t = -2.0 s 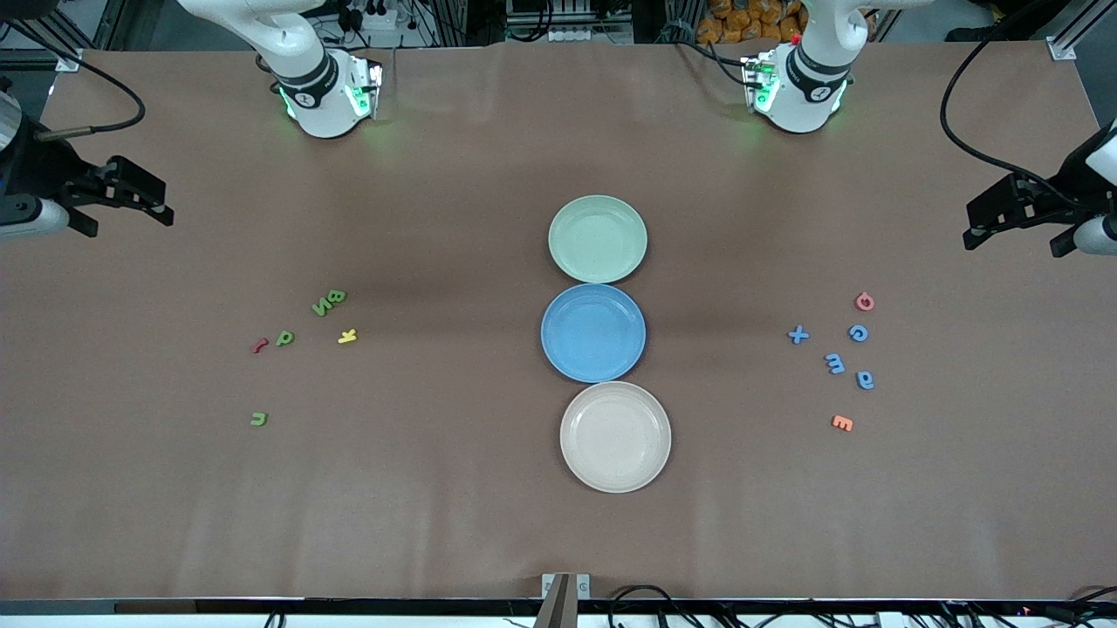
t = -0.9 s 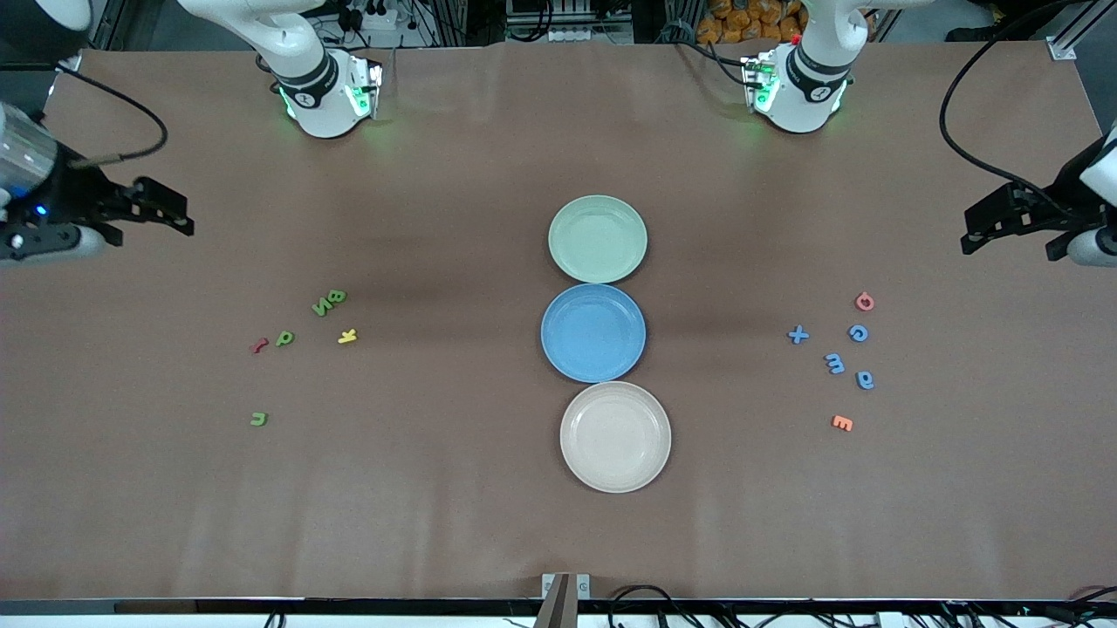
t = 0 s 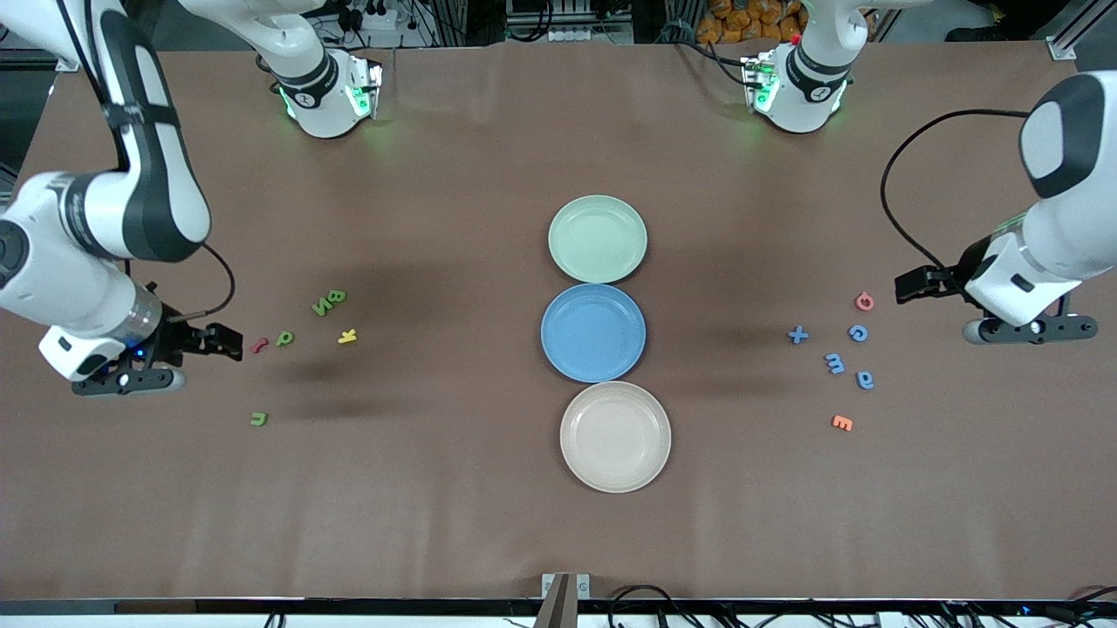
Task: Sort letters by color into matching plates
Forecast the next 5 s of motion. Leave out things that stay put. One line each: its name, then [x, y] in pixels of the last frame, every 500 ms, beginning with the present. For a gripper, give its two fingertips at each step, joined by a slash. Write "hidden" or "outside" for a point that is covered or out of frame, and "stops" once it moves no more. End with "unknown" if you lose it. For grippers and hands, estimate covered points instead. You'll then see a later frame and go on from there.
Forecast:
robot's left gripper: [902, 298]/[964, 296] [881, 313]/[936, 306] [879, 311]/[929, 302] [858, 328]/[904, 318] [845, 335]/[889, 325] [843, 339]/[885, 328] [844, 340]/[883, 330] [855, 340]/[871, 335] [855, 344]/[872, 340] [838, 359]/[855, 355] [752, 360]/[768, 355]
robot's right gripper: [182, 359]/[237, 354] [187, 389]/[236, 387] [220, 407]/[260, 406] [231, 417]/[264, 416] [240, 422]/[267, 421] [249, 424]/[264, 423] [255, 429]/[268, 428] [284, 432]/[297, 431] [392, 404]/[406, 404] [484, 351]/[498, 353] [542, 291]/[555, 293]

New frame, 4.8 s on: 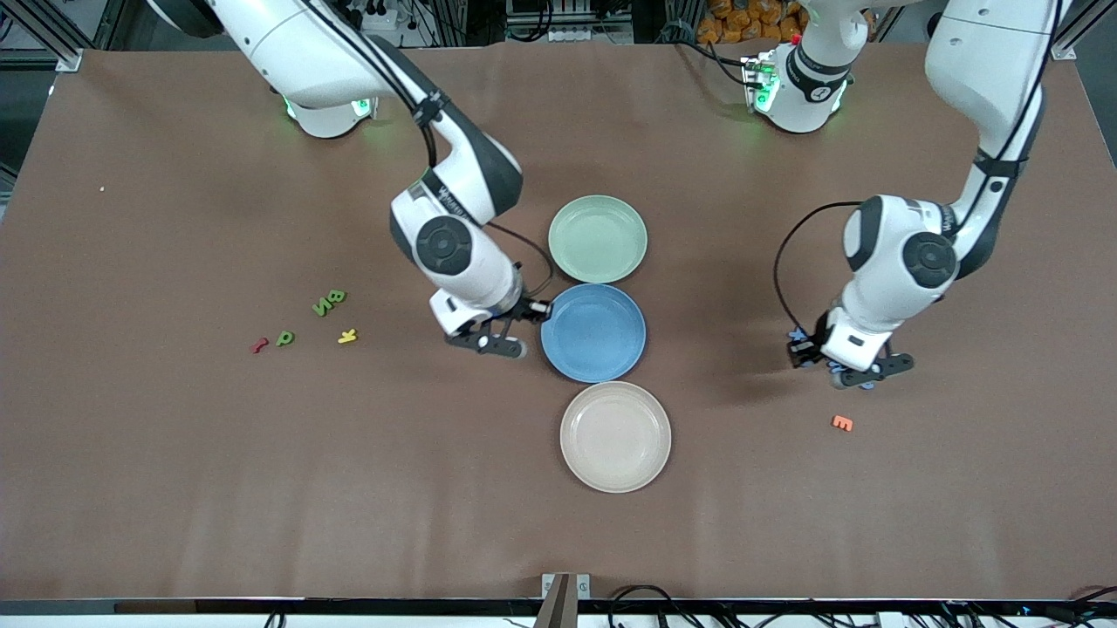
blue letter G: hidden [709, 345] [663, 337] [628, 344] [594, 352] [571, 358] stops
robot's left gripper: [793, 364]/[809, 360] [706, 351]/[722, 345] [655, 340]/[671, 335] [618, 343]/[634, 336] [591, 340]/[620, 330] [596, 344]/[637, 329] [669, 362]/[713, 347] [763, 356]/[809, 347] [831, 346]/[878, 342] [845, 356]/[890, 351] [856, 383]/[900, 375]
robot's right gripper: [522, 315]/[536, 318] [560, 260]/[573, 262] [578, 226]/[591, 226] [569, 225]/[600, 230] [546, 232]/[592, 237] [489, 255]/[540, 257] [412, 292]/[466, 292] [332, 314]/[386, 317] [274, 323]/[324, 324] [231, 328]/[279, 334] [222, 334]/[263, 343]

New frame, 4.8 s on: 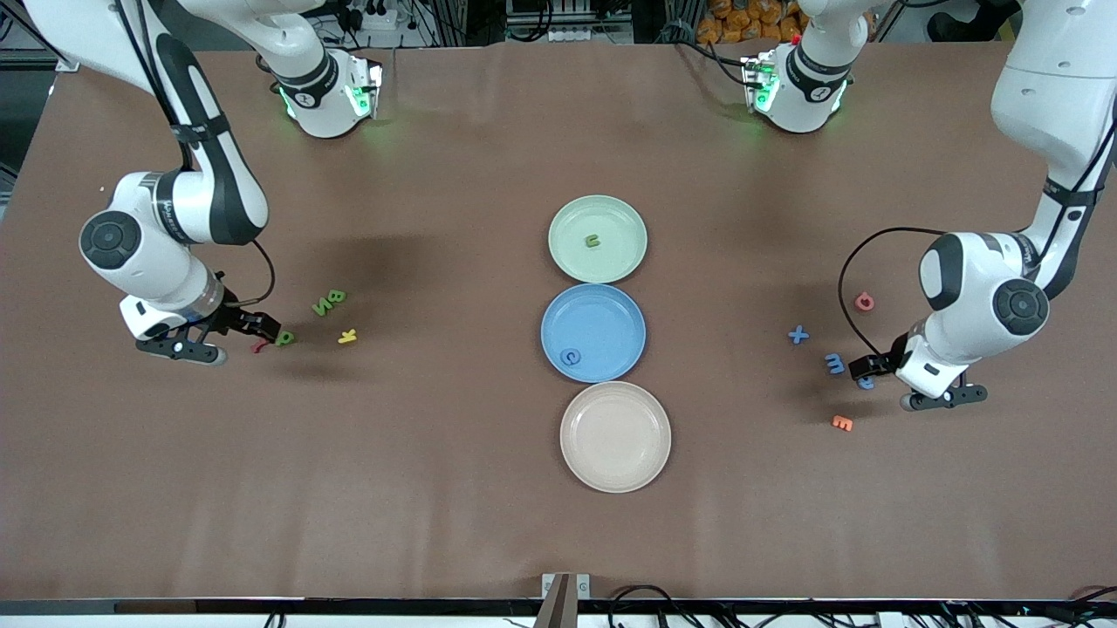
robot's left gripper: [856, 376]/[900, 369] [849, 383]/[892, 376] [853, 379]/[897, 372] [855, 380]/[899, 370] [853, 382]/[896, 371] [847, 386]/[889, 374] [845, 387]/[883, 376] [861, 386]/[873, 382] [860, 386]/[872, 383] [843, 390]/[856, 387] [779, 381]/[791, 376]
robot's right gripper: [227, 330]/[271, 338] [227, 339]/[264, 349] [243, 345]/[275, 356] [254, 347]/[283, 358] [267, 346]/[294, 356] [272, 344]/[298, 352] [273, 342]/[298, 351] [274, 341]/[297, 349] stops

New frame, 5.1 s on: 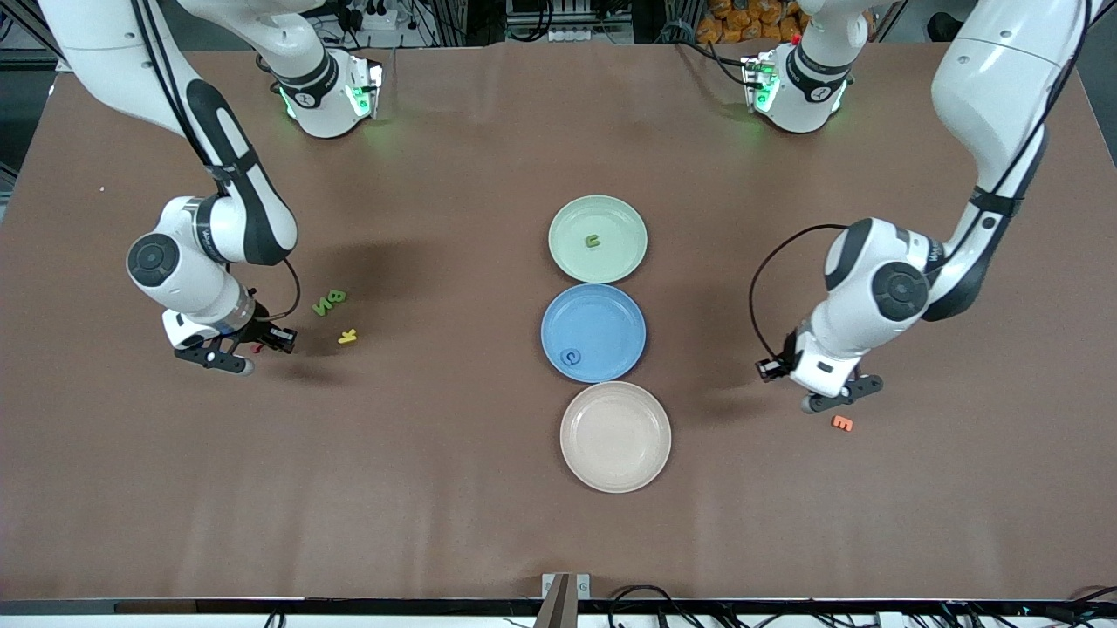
robot's left gripper: [768, 378]/[780, 374] [697, 363]/[709, 359] [637, 353]/[649, 348] [608, 346]/[630, 338] [632, 355]/[675, 340] [697, 371]/[738, 351] [767, 370]/[804, 347] [773, 353]/[808, 330] [775, 350]/[808, 324] [785, 355]/[817, 330] [786, 355]/[817, 330]
robot's right gripper: [277, 346]/[288, 349] [292, 357]/[304, 359] [363, 350]/[375, 353] [398, 338]/[411, 340] [452, 311]/[464, 312] [524, 258]/[537, 259] [574, 222]/[586, 223] [577, 221]/[593, 223] [559, 223]/[601, 232] [488, 259]/[534, 270] [370, 277]/[420, 274]

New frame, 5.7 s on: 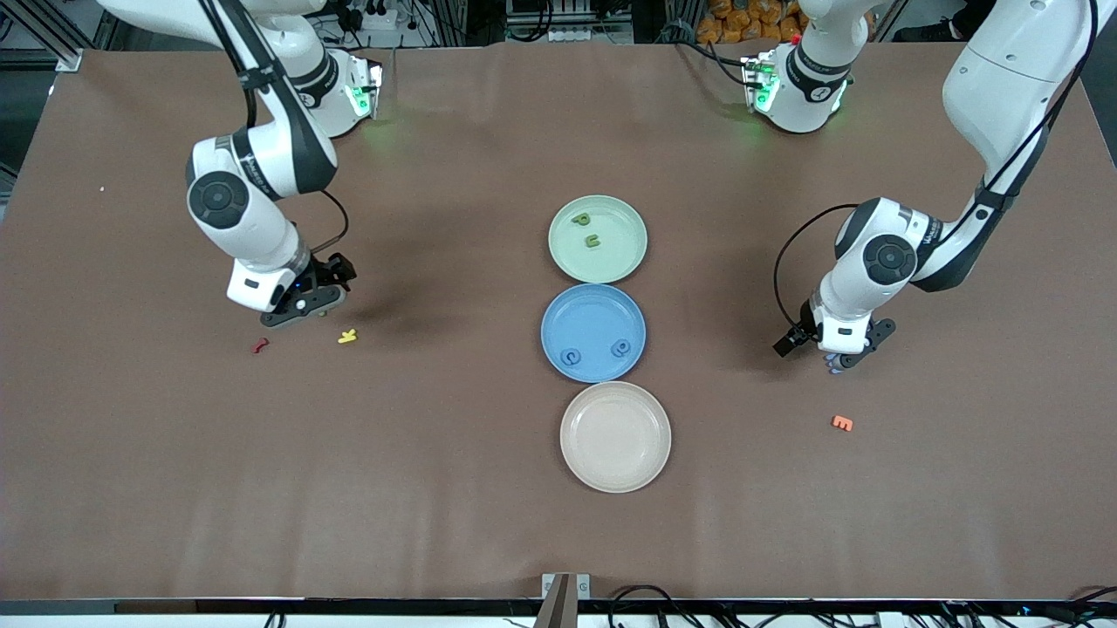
robot's left gripper: [782, 350]/[813, 324] [790, 347]/[805, 334] [790, 346]/[804, 335] [791, 351]/[803, 342] [784, 362]/[796, 353] [729, 368]/[742, 360] [656, 362]/[669, 354] [610, 356]/[624, 348] [600, 367]/[623, 353] [638, 367]/[681, 351] [715, 378]/[762, 363]
robot's right gripper: [298, 307]/[343, 289] [269, 312]/[308, 302] [275, 297]/[306, 308] [285, 298]/[309, 319] [293, 305]/[314, 325] [299, 304]/[318, 324] [303, 300]/[322, 318] [310, 300]/[327, 315] stops

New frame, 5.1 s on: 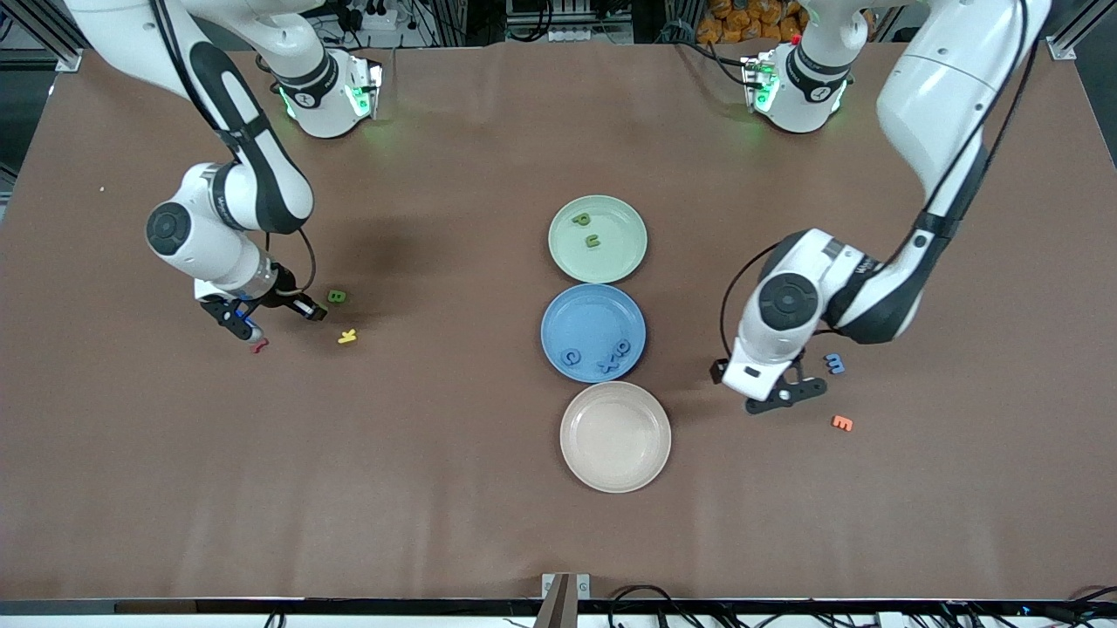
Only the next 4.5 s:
robot's left gripper: [726, 379]/[773, 364] [772, 378]/[818, 363] [781, 379]/[828, 363] [811, 371]/[855, 352] [814, 365]/[855, 346] [819, 362]/[858, 342] [815, 365]/[856, 348] stops
robot's right gripper: [311, 306]/[322, 315] [309, 305]/[322, 314] [369, 301]/[380, 311] [452, 278]/[464, 289] [526, 269]/[538, 279] [557, 255]/[569, 264] [567, 245]/[581, 256] [563, 239]/[595, 264] [495, 251]/[530, 278] [379, 269]/[420, 285]

